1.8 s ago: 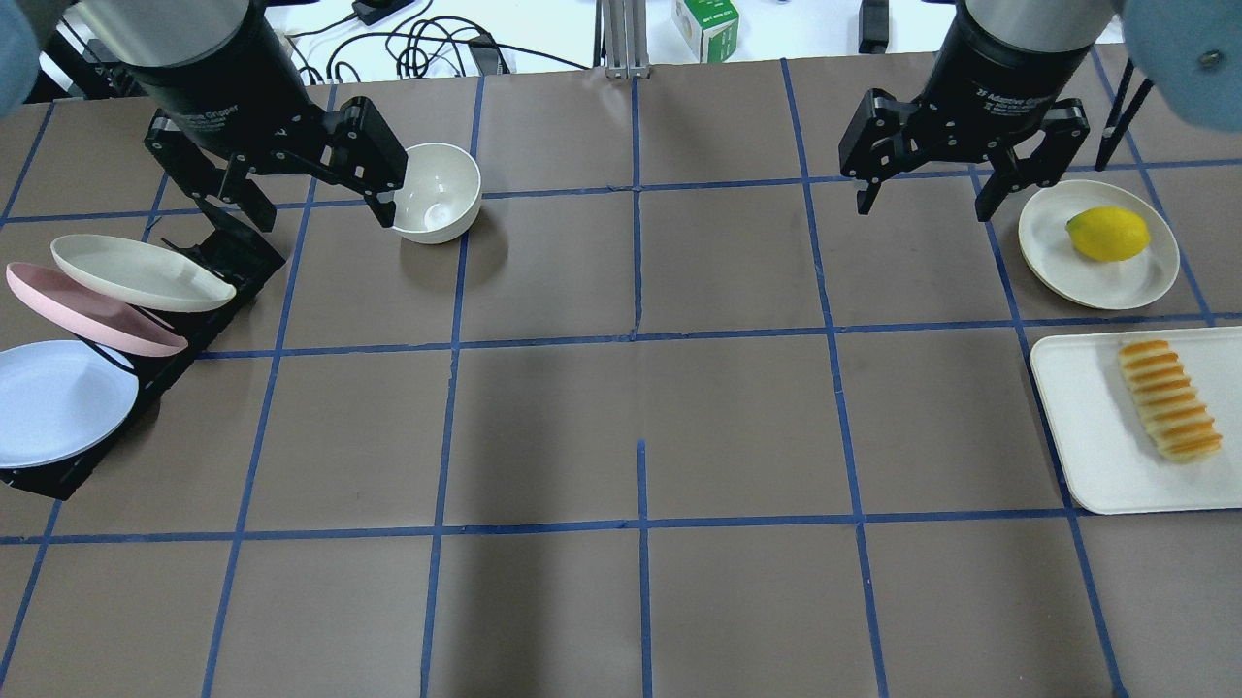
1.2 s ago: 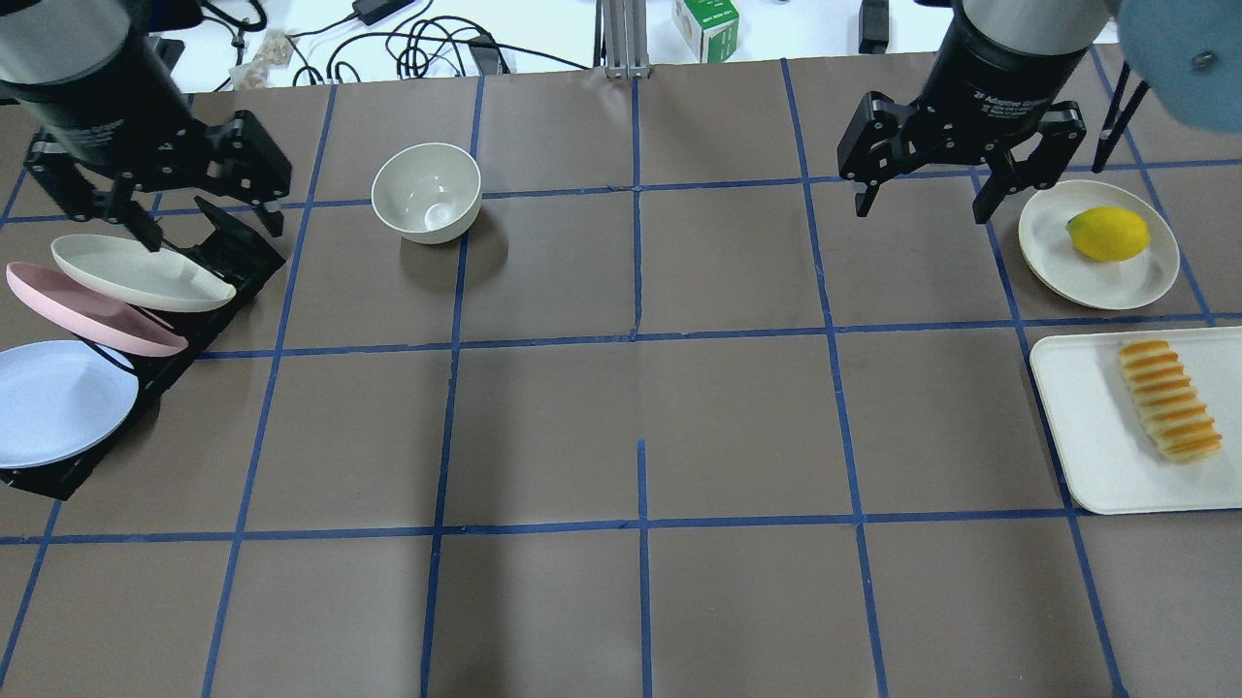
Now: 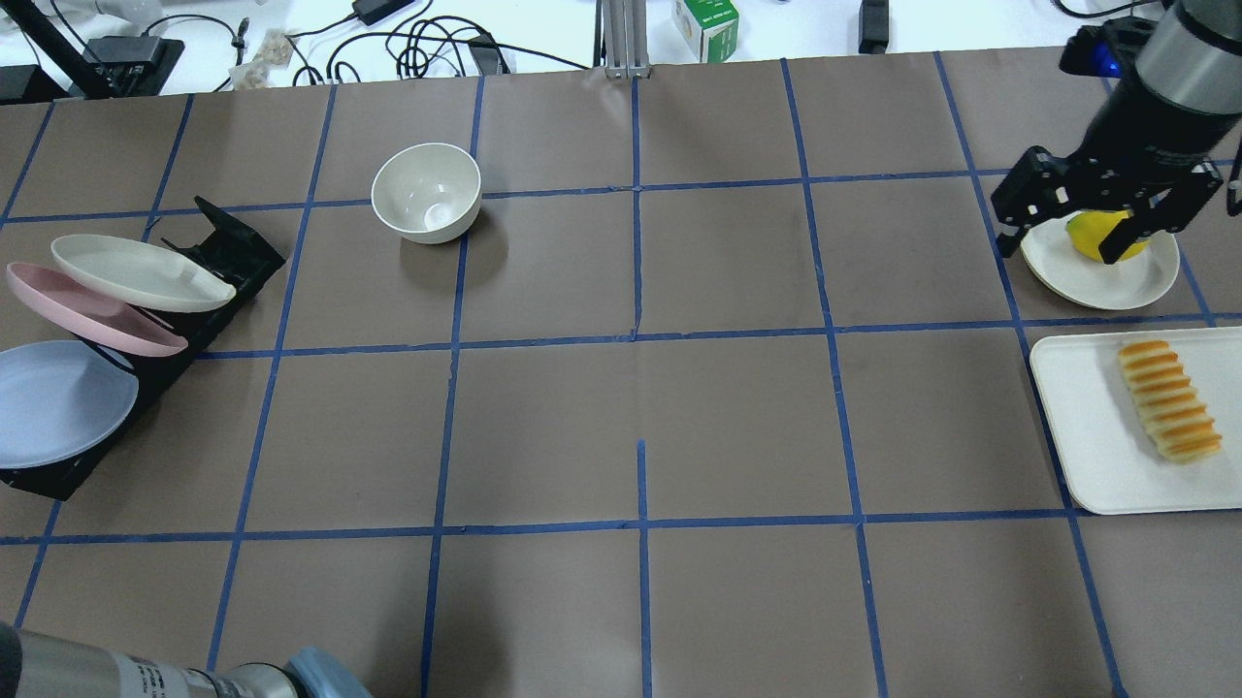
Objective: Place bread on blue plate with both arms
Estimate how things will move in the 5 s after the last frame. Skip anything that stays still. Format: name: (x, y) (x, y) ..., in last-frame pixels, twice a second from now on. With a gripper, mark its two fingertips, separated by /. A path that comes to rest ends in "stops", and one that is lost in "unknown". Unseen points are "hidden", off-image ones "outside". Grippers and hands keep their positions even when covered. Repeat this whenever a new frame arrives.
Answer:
blue plate: (47, 403) (47, 403) (47, 403) (47, 403) (47, 405) (45, 410) (31, 417) (8, 427) (81, 415) (276, 372) (442, 353)
ridged golden bread: (1168, 399) (1168, 399) (1168, 399) (1168, 399) (1168, 399) (1168, 399) (1171, 382) (1177, 341) (1147, 265) (1070, 221) (1019, 219)
robot's left gripper: outside outside outside outside outside outside outside outside outside (224, 344)/(224, 344) (447, 294)/(447, 294)
robot's right gripper: (1006, 251)/(1101, 258) (1140, 274)/(1230, 276) (1158, 335)/outside (1141, 387)/(1222, 386) (1138, 400)/(1217, 399) (1132, 404)/(1206, 403) (1152, 403)/(1181, 403) (1170, 351)/(1182, 351) (1149, 267)/(1159, 266) (1060, 226)/(1069, 226) (992, 219)/(1002, 220)

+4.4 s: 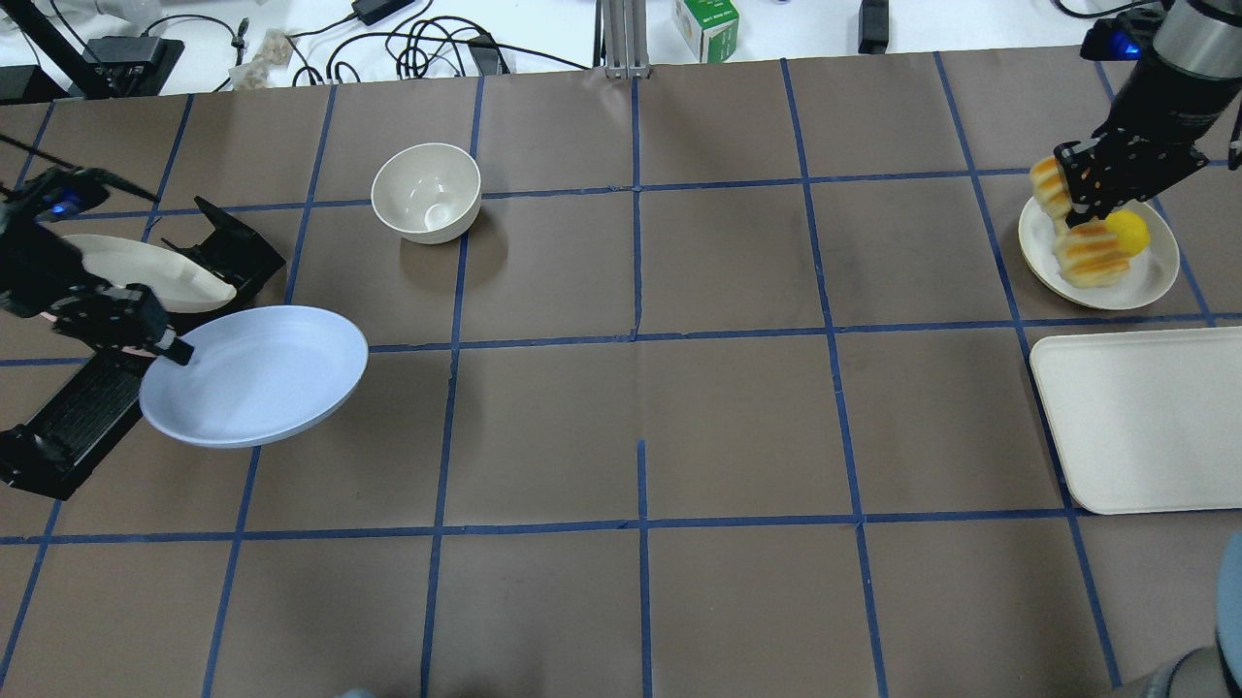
blue plate: (254, 374) (420, 356) (587, 338) (633, 345) (638, 353) stops
ridged golden bread: (1077, 221) (1025, 219) (974, 218) (920, 223) (855, 231) (756, 258) (677, 309) (652, 332) (631, 352) (626, 360) (625, 361)
robot's left gripper: (191, 356)/(191, 356) (426, 293)/(426, 293) (539, 320)/(539, 320) (563, 339)/(565, 338) (478, 302)/(541, 294) (340, 252)/(431, 255) (271, 234)/(375, 237) (292, 234)/(393, 238) stops
robot's right gripper: (1072, 229)/(1082, 229) (996, 219)/(1006, 219) (969, 222)/(978, 222) (928, 226)/(938, 226) (857, 232)/(867, 232) (756, 259)/(765, 259) (669, 299)/(678, 300) (643, 328)/(651, 329) (626, 349)/(634, 349) (617, 358)/(646, 360) (618, 331)/(665, 336)

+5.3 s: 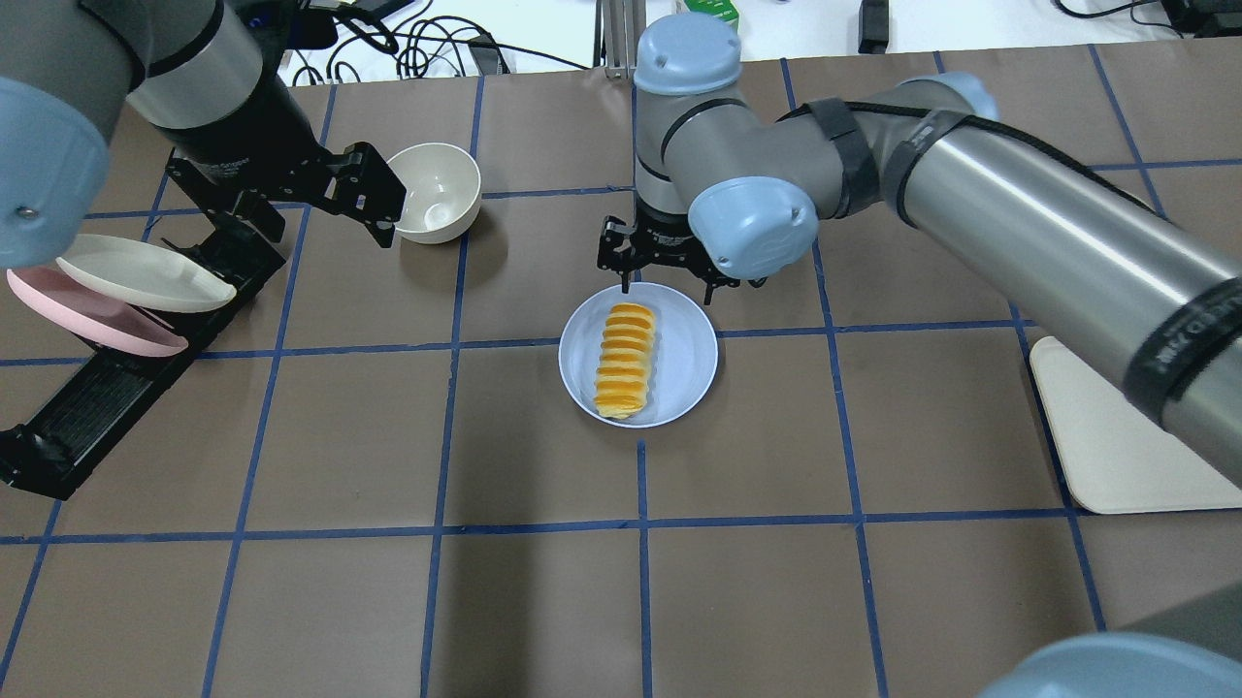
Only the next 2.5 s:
robot's right gripper: (631, 290)/(703, 301) (742, 232)/(828, 244) (850, 221)/(950, 237) (867, 221)/(970, 237) stops

